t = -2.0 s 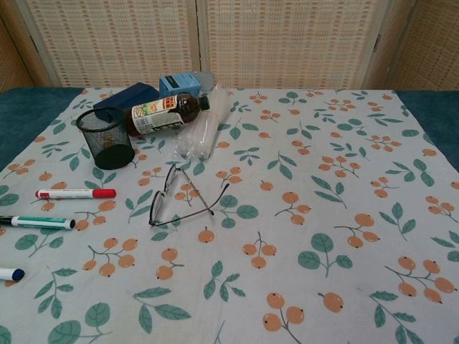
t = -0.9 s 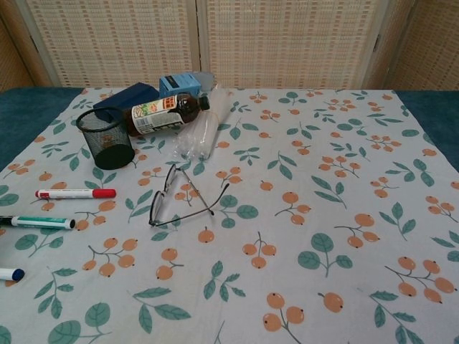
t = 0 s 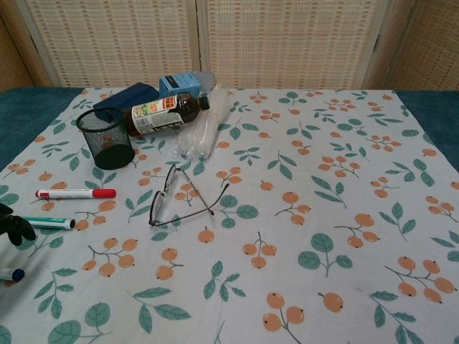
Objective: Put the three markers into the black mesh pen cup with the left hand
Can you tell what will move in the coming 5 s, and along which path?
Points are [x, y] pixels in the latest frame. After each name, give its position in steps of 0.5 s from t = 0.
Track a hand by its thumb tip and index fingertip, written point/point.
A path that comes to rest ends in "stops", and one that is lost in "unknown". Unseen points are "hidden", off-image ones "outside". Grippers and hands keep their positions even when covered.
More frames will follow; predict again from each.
blue-capped white marker: [10, 274] [10, 274] [10, 274] [10, 273] [7, 268] [5, 242] [21, 139] [67, 34] [81, 45] [89, 70] [107, 96]
left robot hand: [0, 274]/[34, 239] [0, 281]/[23, 249] [0, 282]/[13, 258] [0, 281]/[3, 260] outside outside [14, 149]/[13, 129] [73, 31]/[67, 17] [85, 42]/[78, 31] [92, 67]/[84, 57] [111, 91]/[106, 80]

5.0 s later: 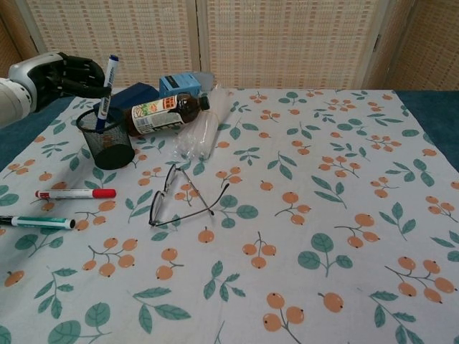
blue-capped white marker: [107, 94] [109, 132] stops
green marker with black cap: [34, 222] [34, 222] [34, 222] [34, 222] [34, 222] [34, 222] [34, 222] [34, 222] [34, 222] [31, 219] [29, 186]
left robot hand: [110, 91]/[105, 80] [118, 97]/[131, 80] [38, 123]/[54, 92] [31, 199]/[50, 168] [66, 212]/[85, 184] [62, 222]/[82, 195] [57, 226]/[77, 200] [53, 229]/[73, 205] [47, 230]/[61, 213] [42, 228]/[54, 215] [37, 196]/[48, 184]

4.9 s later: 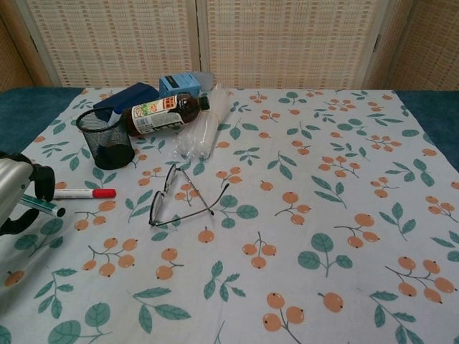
green marker with black cap: [28, 201] [36, 90] [63, 63] [91, 84] [101, 104] [108, 125] [110, 130] stops
left robot hand: [37, 211]/[49, 201] [40, 96]/[45, 80] [65, 65]/[63, 44] [92, 83]/[88, 63] [101, 101]/[100, 80] [98, 110]/[114, 85] [50, 142]/[74, 115] [78, 181]/[100, 155] [92, 192]/[111, 169] [97, 197]/[115, 176] [94, 199]/[113, 178]

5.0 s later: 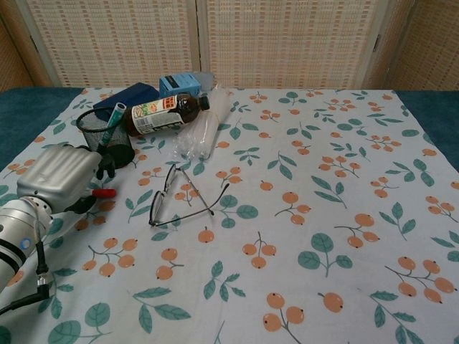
red-capped white marker: [76, 193] [76, 193] [74, 193] [70, 193] [67, 189] [80, 153] [94, 85] [102, 69] [111, 89] [105, 95] [113, 124]
left robot hand: [94, 199]/[113, 178] [88, 199]/[104, 181] [82, 200]/[96, 185] [77, 201]/[89, 189] [75, 197]/[86, 185] [85, 161]/[94, 146] [98, 87]/[100, 66] [106, 67]/[105, 45] [115, 87]/[115, 67] [110, 95]/[110, 76] [111, 95]/[123, 83]

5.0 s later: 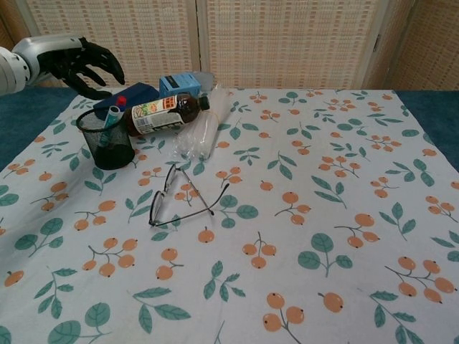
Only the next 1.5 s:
left robot hand: [111, 95]/[123, 83] [11, 97]/[39, 64] outside outside

